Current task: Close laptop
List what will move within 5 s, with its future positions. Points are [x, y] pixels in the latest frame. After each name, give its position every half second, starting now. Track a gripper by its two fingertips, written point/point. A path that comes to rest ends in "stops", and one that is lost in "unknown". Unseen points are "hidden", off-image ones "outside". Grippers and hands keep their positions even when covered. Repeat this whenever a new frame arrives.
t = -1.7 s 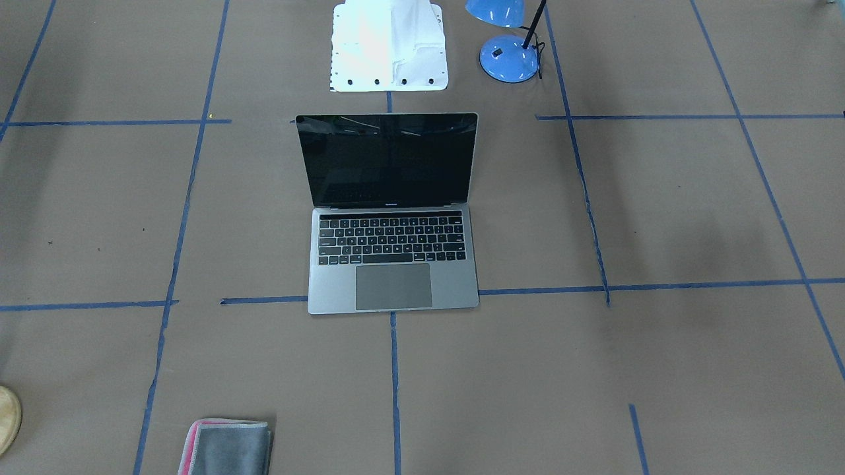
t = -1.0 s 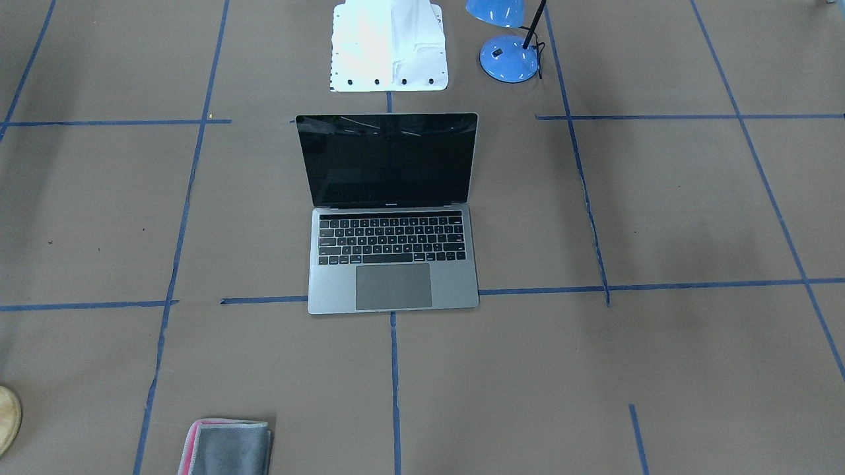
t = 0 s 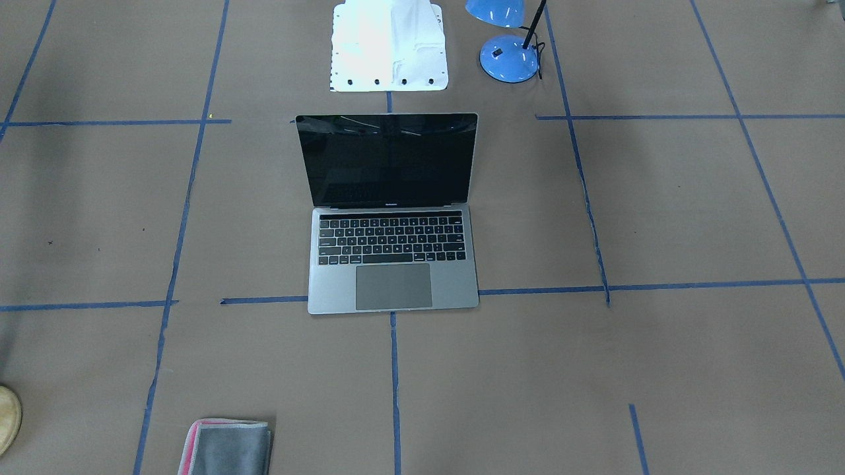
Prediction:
robot's left gripper: outside/[843, 148] outside/[801, 154] [794, 180]/[749, 162] [753, 181]/[711, 164] [689, 178]/[651, 162] [608, 160]/[572, 142] [541, 147]/[508, 125] [488, 128]/[469, 112] [453, 114]/[453, 114] stops
robot's right gripper: outside outside [0, 142]/outside [79, 144]/[29, 168] [163, 134]/[123, 158] [230, 109]/[196, 135] [272, 87]/[245, 113] [297, 89]/[282, 105] [320, 106]/[319, 106] [327, 112]/[327, 112] [323, 123]/[323, 123]

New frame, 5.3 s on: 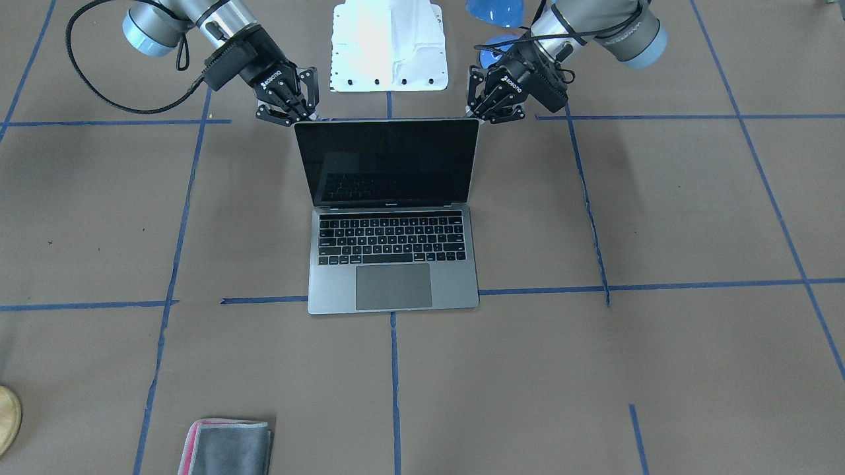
silver laptop: [391, 215] [391, 219] [392, 227] [392, 238] [393, 253] stops
robot's left gripper: [456, 125]/[456, 125] [455, 141]/[455, 141] [462, 156]/[462, 156] [466, 169]/[466, 169] [465, 189]/[465, 189] [464, 211]/[463, 210] [463, 240]/[463, 240] [467, 255]/[467, 254] [488, 253]/[462, 249] [535, 221]/[493, 221] [621, 177]/[572, 174]
robot's right gripper: [317, 130]/[317, 130] [309, 139]/[309, 140] [313, 150]/[313, 150] [302, 167]/[302, 167] [301, 194]/[301, 194] [307, 218]/[306, 218] [313, 252]/[313, 252] [313, 260]/[307, 261] [313, 238]/[268, 240] [282, 222]/[227, 226] [179, 208]/[118, 220]

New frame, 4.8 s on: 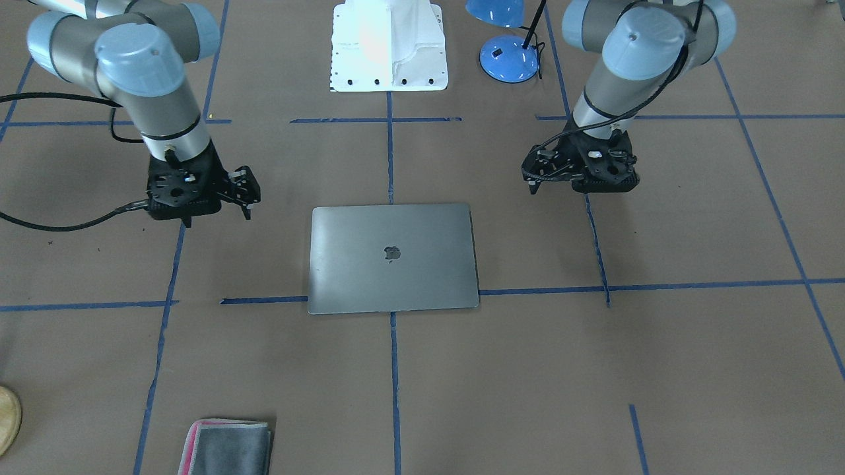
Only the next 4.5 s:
robot's left gripper: [571, 193]/[525, 193] [701, 167]/[650, 160] outside/[797, 148] outside/[836, 130] outside/[838, 125] outside/[835, 123] outside/[830, 117] stops
robot's right gripper: [237, 213]/[179, 221] [80, 200]/[12, 218] outside outside stops

